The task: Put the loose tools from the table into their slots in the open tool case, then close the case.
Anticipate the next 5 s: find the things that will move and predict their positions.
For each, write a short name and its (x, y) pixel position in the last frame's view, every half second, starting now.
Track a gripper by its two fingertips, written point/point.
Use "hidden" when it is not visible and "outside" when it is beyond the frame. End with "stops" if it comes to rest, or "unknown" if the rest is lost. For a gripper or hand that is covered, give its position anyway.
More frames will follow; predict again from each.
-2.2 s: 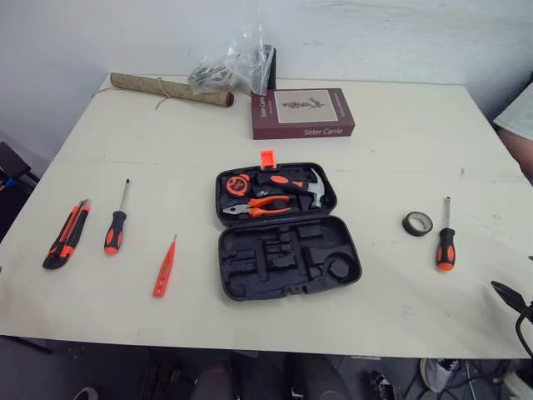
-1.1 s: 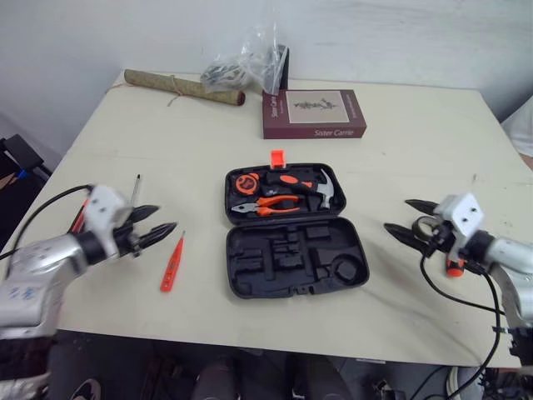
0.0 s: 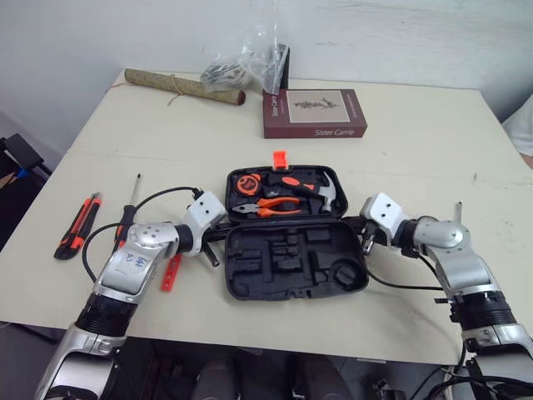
black plastic tool case: (294, 233) (291, 243) (289, 248) (287, 248) (286, 249) (286, 249) (286, 249) (289, 249) stops
black and orange Phillips screwdriver: (128, 217) (129, 217) (128, 217) (126, 218) (127, 218) (127, 218) (128, 217) (143, 188) (207, 211) (268, 245) (273, 245)
left gripper: (238, 227)/(238, 231) (235, 232)/(235, 236) (143, 223)/(151, 231) outside (20, 209)/(60, 215) (75, 219)/(114, 222) (116, 228)/(141, 228) (130, 198)/(147, 206) (195, 214)/(202, 224) (257, 240)/(255, 250) (261, 241)/(257, 251)
right gripper: (341, 219)/(341, 223) (342, 235)/(341, 238) (406, 239)/(398, 250) (498, 261)/(472, 284) (484, 247)/(453, 278) (406, 220)/(383, 263) (376, 213)/(356, 261) (391, 212)/(369, 257) (402, 220)/(379, 264) (408, 229)/(385, 273) (406, 236)/(384, 279)

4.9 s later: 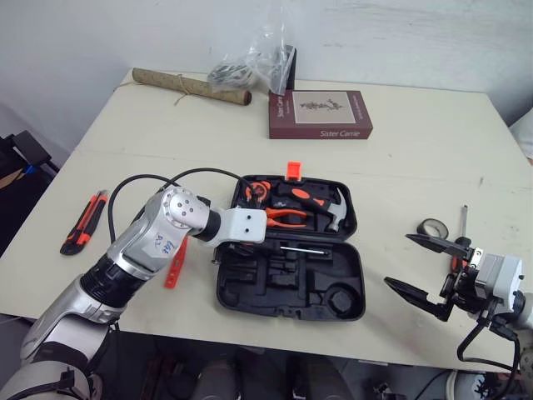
black and orange flathead screwdriver: (461, 248) (463, 248) (462, 248) (460, 248) (459, 250) (460, 252) (449, 246) (453, 250) (452, 247) (455, 247) (436, 240)
orange voltage tester pen: (177, 262) (178, 260) (177, 261) (177, 261) (178, 264) (180, 267) (170, 272) (173, 269) (168, 270) (173, 267) (173, 266)
black and orange utility knife: (84, 223) (86, 222) (85, 223) (85, 224) (87, 227) (90, 231) (75, 237) (80, 233) (74, 233) (79, 231) (80, 229)
left gripper: (260, 242)/(257, 252) (265, 237)/(262, 245) (277, 233)/(277, 237) (278, 234)/(278, 238) (275, 238)/(276, 242) (273, 235)/(275, 242) (47, 228)/(78, 245) outside (163, 186)/(185, 224) (225, 201)/(239, 246) (234, 211)/(245, 262)
right gripper: (406, 236)/(384, 279) (406, 238)/(384, 281) (403, 241)/(383, 284) (405, 244)/(384, 286) (413, 247)/(389, 287) (447, 237)/(413, 269) (523, 296)/(517, 333) outside (482, 261)/(441, 260) (467, 263)/(434, 266) (445, 248)/(429, 253)

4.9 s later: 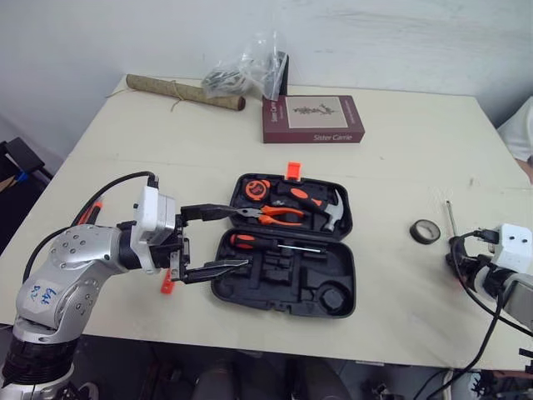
black and orange flathead screwdriver: (457, 247) (350, 214) (306, 248) (303, 257) (302, 257) (303, 259) (300, 260) (301, 261) (306, 262) (297, 260) (303, 261)
black and orange utility knife: (80, 229) (79, 228) (76, 229) (74, 230) (74, 230) (75, 230) (75, 232) (76, 232) (79, 229) (67, 237) (77, 230)
left gripper: (238, 211)/(250, 262) (215, 213)/(228, 264) (205, 235)/(212, 287) (202, 242)/(208, 293) (201, 243)/(208, 294) (197, 244)/(205, 295) (198, 243)/(205, 294) (184, 236)/(196, 283) (0, 233)/(18, 264) outside (107, 247)/(148, 260)
right gripper: (464, 256)/(446, 258) (370, 218)/(361, 234) (322, 244)/(319, 259) (315, 251)/(313, 265) (311, 246)/(310, 268) (314, 237)/(316, 274) (300, 249)/(301, 266) (296, 255)/(295, 260) (451, 238)/(430, 273) (524, 254)/(490, 279) (395, 215)/(381, 257)

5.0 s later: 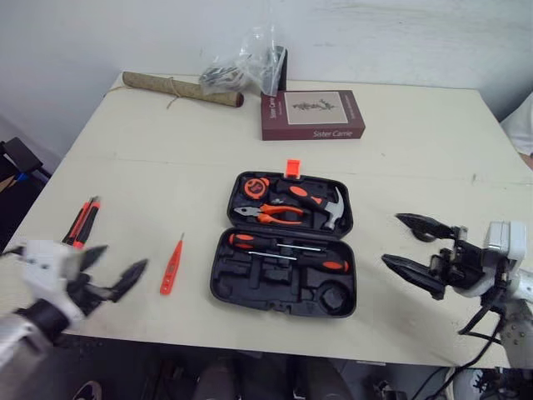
orange voltage tester pen: (172, 266) (174, 265) (177, 264) (174, 234) (238, 260) (253, 261) (256, 262) (255, 262) (253, 260) stops
left gripper: (107, 247)/(148, 260) (138, 259)/(167, 267) (169, 271)/(187, 273) (163, 239)/(178, 243) (219, 248)/(217, 268) (241, 251)/(238, 265) (248, 255)/(245, 268) (249, 256)/(247, 271) (247, 253)/(244, 269) (242, 250)/(238, 267) (245, 249)/(242, 268)
right gripper: (395, 215)/(381, 257) (371, 224)/(363, 274) (346, 233)/(344, 291) (361, 245)/(356, 298) (373, 244)/(367, 296) (368, 243)/(361, 298) (366, 241)/(358, 295) (366, 239)/(357, 292) (366, 240)/(356, 292) (361, 246)/(352, 298) (361, 247)/(353, 299)

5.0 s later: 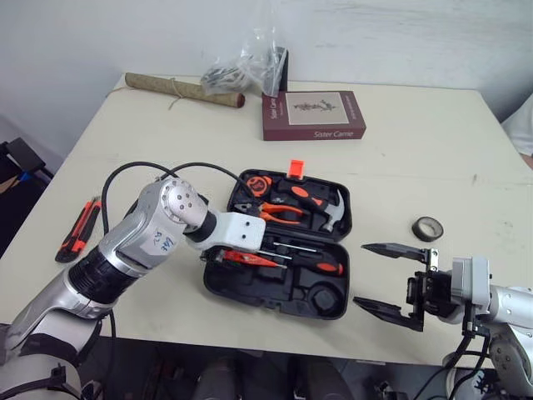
black and orange utility knife: (79, 229) (84, 226) (87, 225) (87, 227) (83, 228) (82, 229) (80, 230) (81, 229) (80, 229) (117, 214) (257, 269)
left gripper: (245, 249)/(242, 268) (252, 249)/(251, 258) (257, 249)/(257, 252) (257, 249)/(257, 252) (189, 235)/(196, 246) outside outside (51, 236)/(86, 238) (73, 231)/(102, 236) (113, 208)/(129, 225) (247, 258)/(240, 284)
right gripper: (361, 247)/(353, 299) (360, 247)/(352, 299) (361, 248)/(353, 300) (364, 249)/(355, 300) (422, 254)/(403, 298) (504, 278)/(485, 318) (487, 256)/(458, 299) (404, 222)/(381, 268) (369, 240)/(356, 290) (382, 233)/(363, 280) (392, 261)/(380, 306)

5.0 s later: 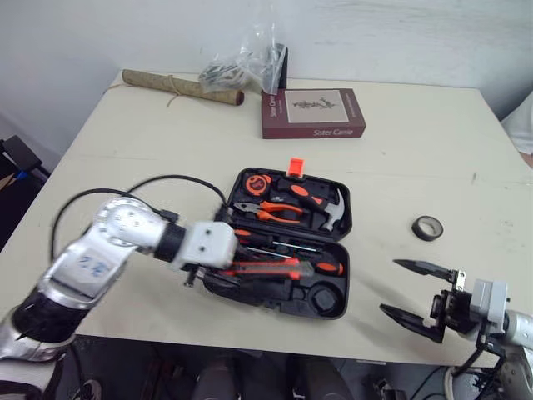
black and orange utility knife: (257, 269) (258, 287) stops
left gripper: (247, 258)/(240, 284) (248, 280)/(243, 298) (257, 274)/(252, 294) (267, 269)/(263, 287) (279, 270)/(278, 275) (265, 270)/(266, 277) (221, 224)/(230, 250) (103, 209)/(130, 233) (125, 211)/(151, 240) (204, 210)/(220, 250) (252, 209)/(262, 257)
right gripper: (392, 261)/(380, 306) (397, 265)/(381, 313) (391, 255)/(374, 302) (387, 247)/(367, 292) (392, 247)/(370, 290) (414, 256)/(391, 297) (491, 271)/(468, 310) outside outside outside (427, 225)/(413, 255)

